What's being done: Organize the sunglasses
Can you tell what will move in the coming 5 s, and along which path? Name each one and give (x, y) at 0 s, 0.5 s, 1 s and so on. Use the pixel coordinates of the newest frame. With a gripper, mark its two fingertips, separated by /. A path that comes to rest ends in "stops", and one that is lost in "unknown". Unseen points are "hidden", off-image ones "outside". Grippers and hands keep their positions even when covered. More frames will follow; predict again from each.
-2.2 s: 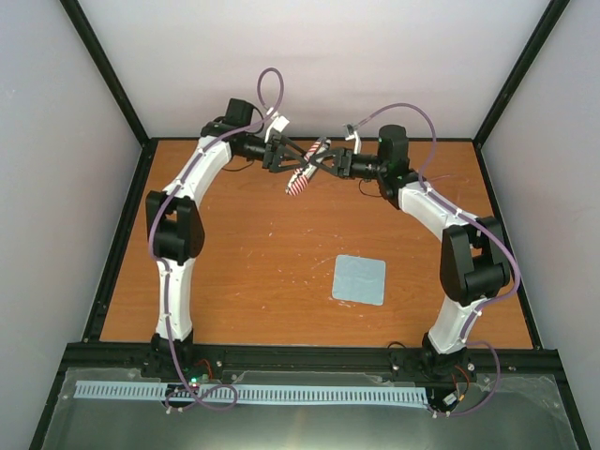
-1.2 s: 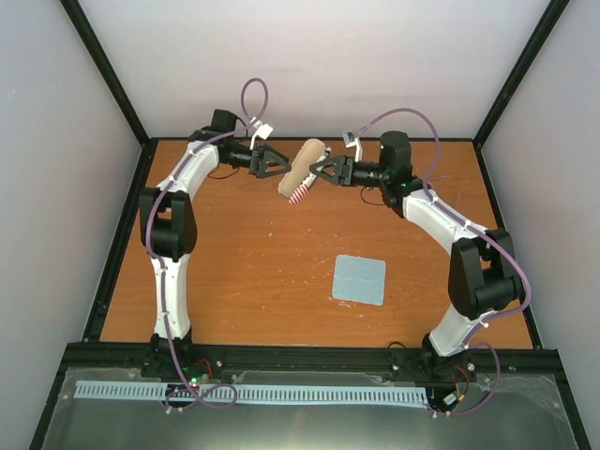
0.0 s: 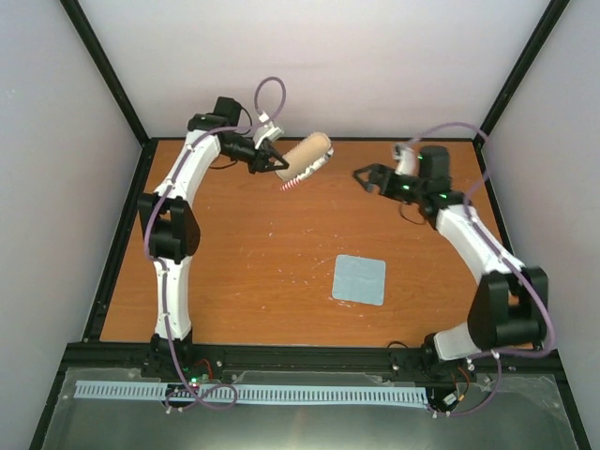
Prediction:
striped glasses case with tan lining: (306, 160) (304, 216) (305, 213) (305, 209) stops
robot's left gripper: (288, 166)/(288, 167) (285, 204)/(285, 205) (287, 194)/(287, 196) (291, 187)/(294, 205) (283, 175)/(289, 197) (320, 180)/(323, 190) (331, 219)/(332, 228) (331, 222)/(333, 229) (333, 229)/(335, 235) (342, 251)/(343, 255) (342, 256)/(342, 260)
robot's right gripper: (353, 174)/(375, 181) (380, 175)/(408, 188) (381, 179)/(409, 193) (376, 184)/(403, 198) (378, 188)/(401, 200) (373, 237)/(391, 242) (378, 259)/(395, 263) (379, 265)/(384, 265) (381, 265)/(381, 265) stops

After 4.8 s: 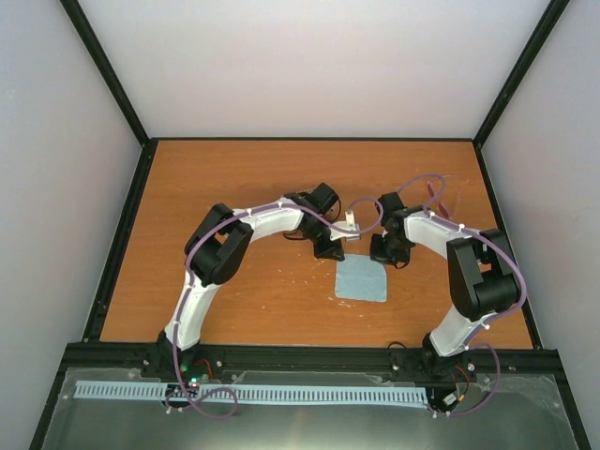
light blue cleaning cloth: (361, 278) (361, 278) (362, 277) (363, 272) (364, 267) (365, 268) (365, 268) (364, 267) stops
robot's left gripper: (343, 256)/(343, 261) (343, 257)/(343, 258) (343, 257)/(343, 257) (339, 234)/(339, 234) (340, 238)/(341, 244) (344, 251)/(345, 256) (345, 255)/(345, 255) (345, 245)/(346, 251) (344, 243)/(345, 249) stops
robot's right gripper: (381, 261)/(382, 261) (381, 260)/(381, 260) (380, 257)/(380, 257) (377, 245)/(378, 245) (379, 246)/(380, 246) (382, 251)/(382, 252) (382, 251)/(382, 251) (382, 248)/(382, 248) stops

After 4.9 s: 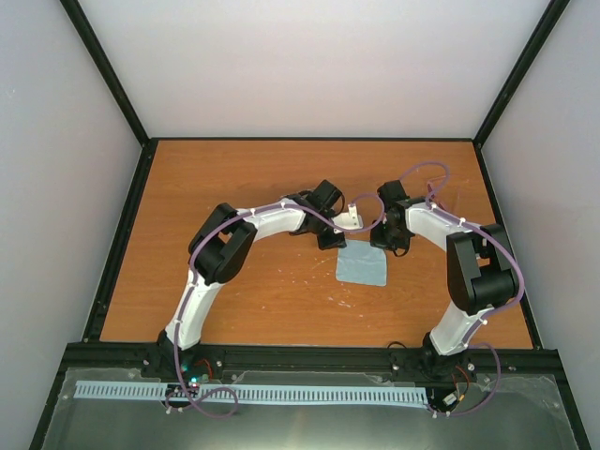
robot's left gripper: (342, 238)/(344, 246) (344, 242)/(344, 242) (343, 241)/(343, 241) (344, 235)/(344, 235) (339, 243)/(339, 243) (340, 255)/(340, 255) (338, 262)/(338, 262) (337, 266)/(337, 266) (336, 264)/(337, 270) (331, 260)/(335, 275) (331, 239)/(332, 240)
robot's right gripper: (382, 245)/(382, 246) (381, 245)/(382, 245) (380, 239)/(381, 239) (380, 240)/(380, 240) (380, 252)/(381, 252) (379, 258)/(380, 258) (376, 262)/(379, 263) (375, 265)/(378, 266) (372, 267)/(380, 270) (376, 254)/(383, 256) (373, 251)/(374, 251)

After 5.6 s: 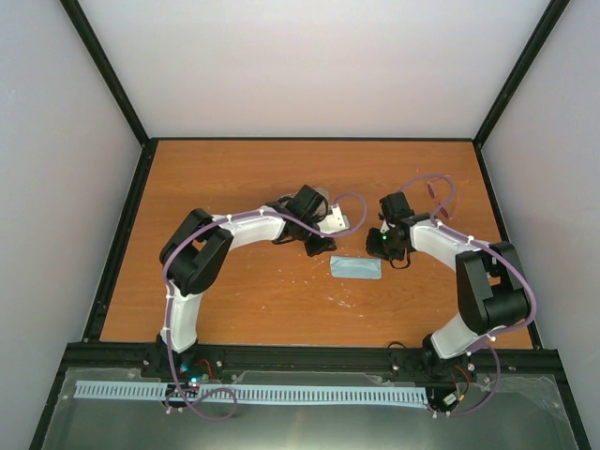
robot's right gripper: (369, 251)/(374, 252) (369, 251)/(374, 252) (366, 251)/(371, 253) (362, 258)/(367, 259) (354, 266)/(358, 267) (360, 275)/(363, 276) (370, 272)/(376, 273) (362, 271)/(369, 272) (351, 266)/(358, 268) (345, 269)/(351, 270) (344, 268)/(356, 270)

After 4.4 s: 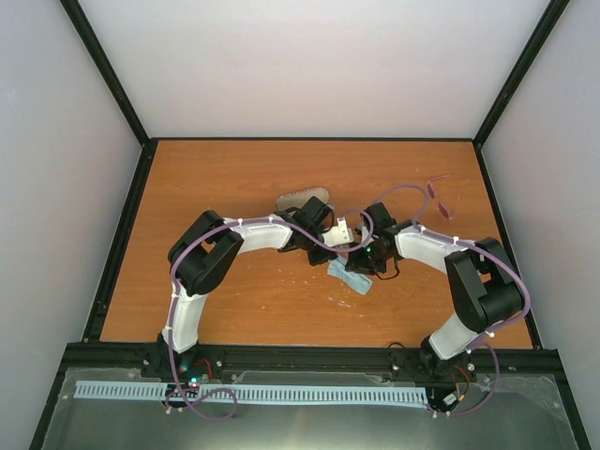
light blue cleaning cloth: (350, 276) (349, 276) (349, 276) (349, 276) (349, 275) (350, 275) (353, 274) (353, 274) (353, 273) (349, 262) (335, 237)
robot's left gripper: (336, 255)/(336, 258) (336, 255)/(336, 258) (336, 255)/(337, 258) (336, 255)/(336, 258) (336, 255)/(336, 258) (333, 256)/(334, 259) (328, 250)/(332, 264) (333, 253)/(336, 262) (336, 261)/(336, 261) (328, 253)/(328, 253) (318, 231)/(318, 231)
robot's right gripper: (346, 268)/(352, 270) (343, 269)/(350, 271) (355, 275)/(372, 277) (363, 283)/(375, 284) (364, 281)/(370, 282) (372, 278)/(372, 278) (376, 272)/(377, 272) (376, 272)/(376, 272) (376, 272)/(376, 272) (370, 258)/(371, 258) (357, 234)/(357, 234)

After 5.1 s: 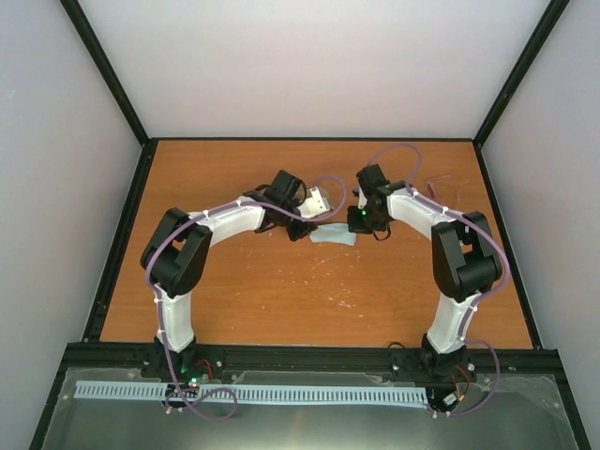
light blue cleaning cloth: (333, 233) (322, 221) (313, 213) (311, 211) (309, 211) (308, 210) (307, 208) (306, 206) stops
robot's left gripper: (315, 228)/(315, 228) (301, 215)/(301, 215) (291, 209)/(291, 209) (291, 208)/(291, 208) (288, 208)/(288, 208) (289, 207)/(289, 207) (286, 207)/(286, 207) (285, 203)/(285, 203) stops
robot's right gripper: (354, 230)/(354, 230) (337, 209)/(337, 209) (328, 201)/(328, 201) (324, 201)/(325, 201) (321, 199)/(321, 199) (320, 202)/(321, 202) (319, 200)/(320, 200) (318, 197)/(319, 197) stops

